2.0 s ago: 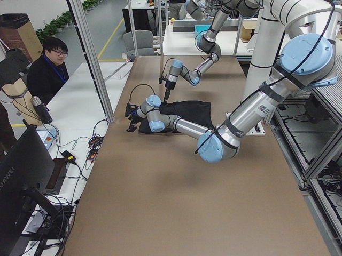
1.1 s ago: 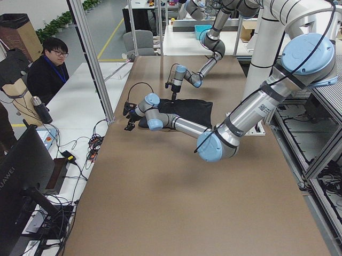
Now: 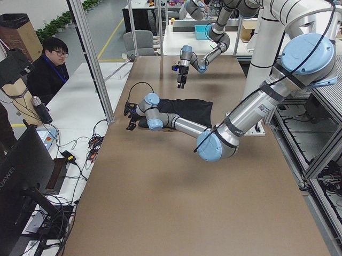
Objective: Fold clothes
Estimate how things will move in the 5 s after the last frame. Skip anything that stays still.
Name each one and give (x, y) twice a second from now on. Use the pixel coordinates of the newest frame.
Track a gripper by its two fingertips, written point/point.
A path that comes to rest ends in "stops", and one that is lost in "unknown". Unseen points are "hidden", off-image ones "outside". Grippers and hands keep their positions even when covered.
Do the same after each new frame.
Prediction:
left gripper: (127, 129)/(131, 130) (128, 128)/(132, 130) (128, 128)/(133, 130) (128, 128)/(133, 130) (128, 129)/(133, 131) (129, 128)/(133, 130) (132, 125)/(136, 127) (144, 123)/(147, 124) (169, 124)/(172, 125) (191, 126)/(194, 128) (196, 130)/(200, 132)
right gripper: (178, 88)/(183, 89) (189, 93)/(193, 94) (200, 99)/(203, 99) (203, 104)/(205, 105) (204, 110)/(206, 110) (204, 110)/(207, 110) (204, 108)/(205, 108) (202, 105)/(204, 105) (203, 103)/(204, 103) stops

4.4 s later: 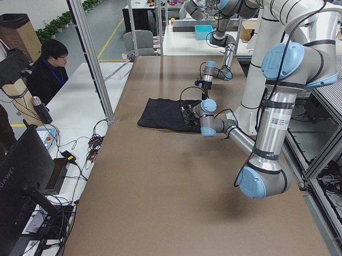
left gripper: (190, 126)/(193, 127) (195, 129)/(199, 131) (201, 133)/(205, 135) (207, 135)/(211, 138) (209, 128)/(212, 130) (212, 121)/(214, 122) (213, 115)/(214, 116) (208, 112)/(210, 113) (197, 112)/(199, 113) (177, 116)/(179, 117) (174, 120)/(176, 121)
right gripper: (203, 101)/(205, 101) (203, 101)/(205, 101) (203, 101)/(205, 101) (204, 101)/(206, 101) (206, 99)/(208, 99) (209, 97)/(210, 97) (209, 94)/(211, 94) (204, 92)/(206, 92) (195, 92)/(197, 92) (179, 94)/(181, 95) (174, 97)/(176, 97)

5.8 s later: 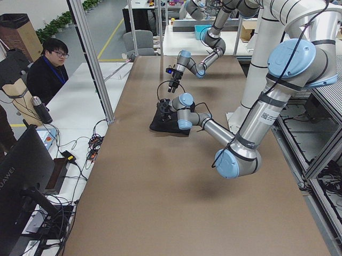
black garment: (172, 117) (172, 116) (172, 116) (172, 116) (167, 110) (161, 104) stops
left gripper: (162, 121)/(167, 122) (152, 124)/(157, 126) (147, 126)/(152, 129) (145, 127)/(149, 130) (144, 128)/(148, 131) (144, 128)/(148, 131) (142, 129)/(146, 132) (139, 130)/(144, 132) (137, 131)/(141, 133) (129, 147)/(133, 148) (121, 164)/(124, 166)
right gripper: (168, 92)/(173, 93) (174, 100)/(178, 101) (173, 103)/(175, 103) (165, 101)/(168, 101) (157, 94)/(159, 94) (149, 86)/(151, 86) (151, 83)/(152, 84) (155, 83)/(156, 83) (159, 83)/(160, 83) (160, 69)/(161, 69) (160, 53)/(162, 53)

